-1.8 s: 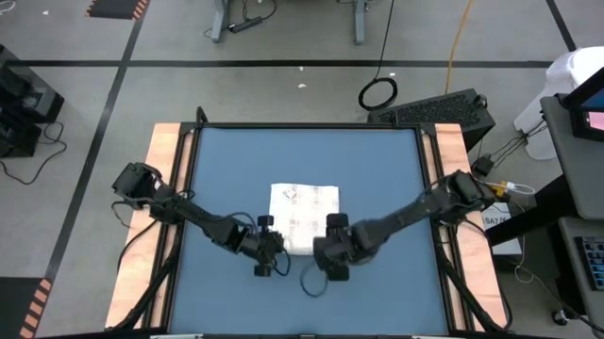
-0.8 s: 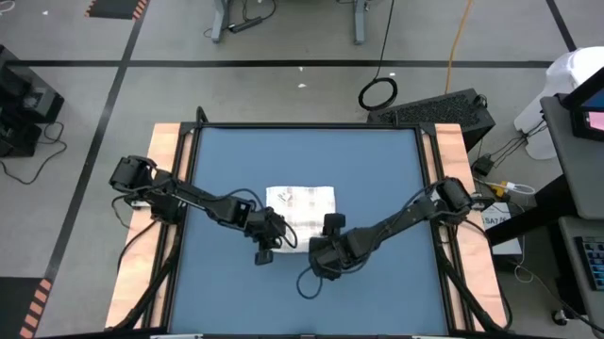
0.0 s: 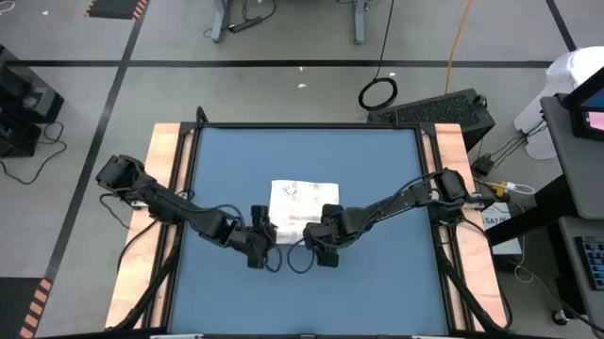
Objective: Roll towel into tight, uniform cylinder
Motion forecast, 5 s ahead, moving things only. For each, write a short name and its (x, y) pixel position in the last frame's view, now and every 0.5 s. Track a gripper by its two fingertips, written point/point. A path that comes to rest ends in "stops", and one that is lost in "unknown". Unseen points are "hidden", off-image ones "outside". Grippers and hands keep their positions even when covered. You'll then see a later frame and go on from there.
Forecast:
robot's left gripper: (278, 226)/(276, 243) (281, 233)/(281, 249) (281, 231)/(280, 247) (276, 222)/(275, 237) (276, 224)/(273, 239) (276, 224)/(273, 238) (276, 221)/(273, 235) (278, 206)/(276, 221) (262, 205)/(262, 220) (272, 222)/(270, 238) (276, 211)/(275, 224)
robot's right gripper: (320, 244)/(322, 229) (320, 245)/(321, 230) (320, 245)/(321, 232) (319, 245)/(320, 231) (320, 239)/(321, 223) (318, 241)/(322, 226) (320, 236)/(324, 221) stops

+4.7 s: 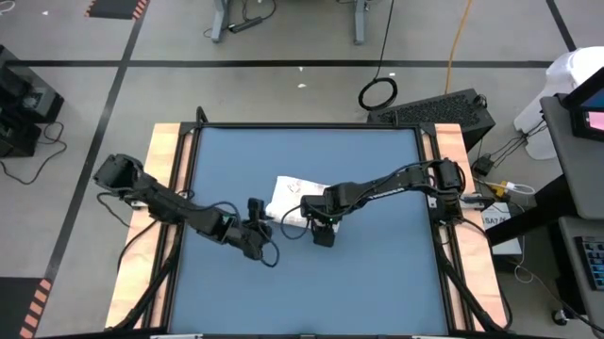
white patterned towel: (305, 204) (306, 204) (309, 203) (315, 204) (319, 206) (318, 207) (315, 215) (312, 222) (308, 228) stops
robot's left gripper: (275, 219)/(273, 233) (277, 208)/(276, 221) (281, 202)/(278, 218) (287, 201)/(284, 217) (293, 201)/(289, 217) (291, 206)/(287, 222) (294, 208)/(288, 224) (281, 232)/(277, 241) (276, 249)/(275, 252) (276, 246)/(276, 249) (283, 237)/(281, 245)
robot's right gripper: (319, 232)/(321, 218) (319, 232)/(321, 218) (318, 235)/(320, 221) (321, 238)/(323, 223) (328, 243)/(332, 231) (326, 246)/(328, 241) (326, 250)/(327, 245) (327, 252)/(327, 245) (329, 263)/(330, 245) (321, 263)/(325, 249) (322, 261)/(327, 246)

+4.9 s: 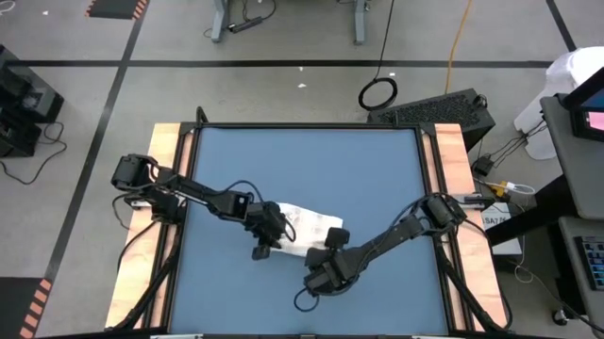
robot's left gripper: (281, 242)/(280, 247) (279, 239)/(277, 245) (280, 244)/(279, 247) (285, 232)/(284, 240) (278, 244)/(273, 257) (280, 250)/(276, 264) (283, 234)/(279, 254) (284, 241)/(283, 247) stops
robot's right gripper: (322, 261)/(327, 246) (324, 264)/(327, 248) (320, 258)/(326, 242) (320, 257)/(325, 242) (318, 258)/(322, 243) (318, 260)/(321, 244) (318, 262)/(322, 245) (323, 260)/(327, 243) (327, 270)/(332, 246) (323, 256)/(327, 233) (323, 255)/(325, 242)

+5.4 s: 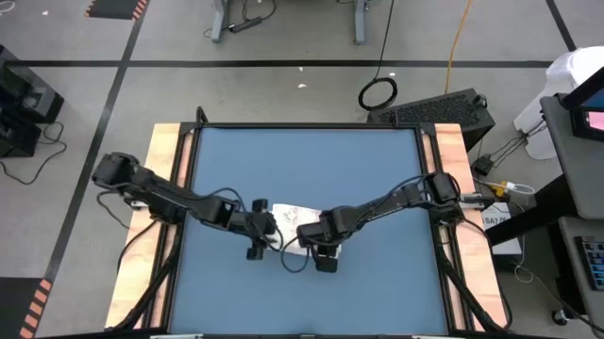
robot's left gripper: (279, 230)/(278, 243) (277, 245)/(273, 260) (280, 241)/(278, 257) (282, 234)/(280, 255) (281, 241)/(278, 262) (281, 236)/(280, 253) (284, 242)/(283, 247) (282, 240)/(281, 245) (282, 240)/(281, 245) (287, 233)/(286, 242) (283, 219)/(281, 236)
robot's right gripper: (323, 252)/(323, 247) (318, 251)/(318, 245) (315, 246)/(315, 241) (315, 249)/(315, 244) (314, 249)/(314, 244) (313, 249)/(313, 244) (321, 248)/(321, 237) (317, 256)/(318, 237) (313, 252)/(317, 231) (314, 254)/(319, 235) (313, 256)/(320, 237)

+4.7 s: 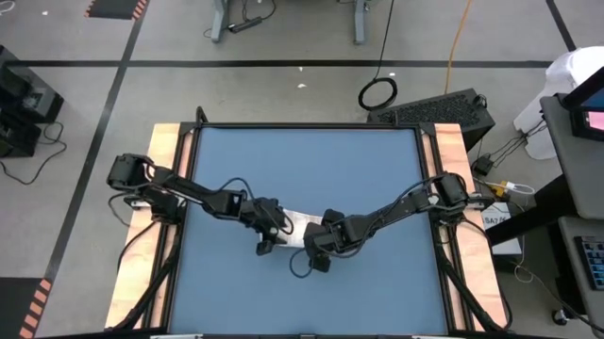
white patterned towel: (302, 231) (299, 229) (299, 229) (299, 229) (298, 229) (299, 229) (300, 229) (299, 231) (297, 232) (296, 233) (284, 245)
robot's left gripper: (289, 229)/(287, 243) (275, 230)/(271, 248) (275, 235)/(273, 253) (281, 233)/(278, 257) (277, 228)/(272, 251) (281, 226)/(277, 249) (281, 224)/(278, 241) (278, 232)/(276, 239) (272, 235)/(270, 241) (275, 231)/(274, 238) (280, 217)/(275, 233)
robot's right gripper: (313, 255)/(320, 236) (313, 255)/(320, 236) (311, 257)/(318, 238) (312, 257)/(318, 238) (311, 256)/(318, 238) (311, 257)/(318, 238) (311, 257)/(318, 238) (315, 251)/(317, 230) (306, 255)/(312, 234) (306, 250)/(312, 239) (303, 260)/(307, 255)

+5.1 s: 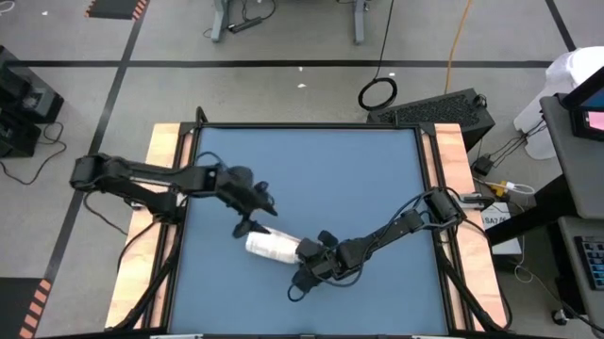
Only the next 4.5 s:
white patterned towel: (281, 248) (279, 255) (282, 259) stops
robot's left gripper: (279, 215)/(272, 232) (263, 245)/(256, 264) (264, 250)/(258, 268) (262, 261)/(260, 267) (265, 257)/(262, 263) (266, 254)/(262, 263) (264, 242)/(260, 256) (274, 257)/(271, 265) (272, 263)/(272, 264) (271, 256)/(270, 258)
robot's right gripper: (302, 265)/(305, 259) (298, 273)/(301, 267) (297, 274)/(300, 268) (299, 281)/(304, 266) (291, 287)/(296, 270) (277, 262)/(277, 262) (282, 262)/(282, 262) (280, 263)/(280, 263) (280, 270)/(280, 270) (290, 264)/(290, 264)

